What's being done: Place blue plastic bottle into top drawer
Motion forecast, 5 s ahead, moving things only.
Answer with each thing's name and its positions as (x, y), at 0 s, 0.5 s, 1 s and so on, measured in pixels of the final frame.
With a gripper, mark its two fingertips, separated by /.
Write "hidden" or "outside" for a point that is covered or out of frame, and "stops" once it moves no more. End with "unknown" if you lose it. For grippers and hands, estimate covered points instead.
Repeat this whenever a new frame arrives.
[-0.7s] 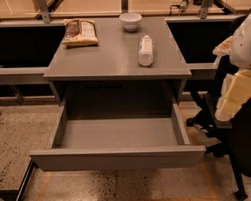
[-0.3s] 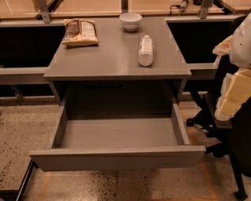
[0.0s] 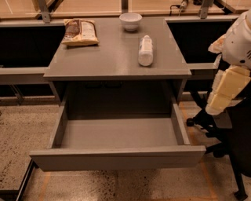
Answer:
plastic bottle with blue and white label: (146, 51) (146, 51) (146, 51) (146, 51) (146, 51) (146, 51) (146, 51) (143, 50) (140, 49) (139, 49) (142, 46)
robot gripper: (212, 112)/(210, 49) (183, 95)/(192, 40) (164, 83)/(176, 33) (152, 78)/(166, 30) (141, 68)/(162, 31) (132, 57)/(158, 32) (129, 53)/(156, 33) (131, 55)/(151, 40) (134, 56)/(147, 47) (138, 59)/(148, 47) (146, 58)/(155, 43)

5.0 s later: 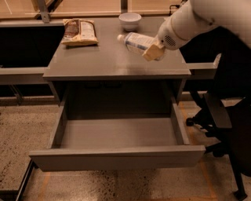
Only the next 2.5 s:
plastic bottle with blue and white label: (142, 46) (140, 63) (132, 90) (124, 109) (120, 119) (118, 123)
robot gripper: (146, 58)/(155, 43) (148, 76)/(155, 56) (142, 102)/(146, 80) (134, 119)/(136, 100) (130, 127)/(131, 111) (129, 130)/(129, 114)

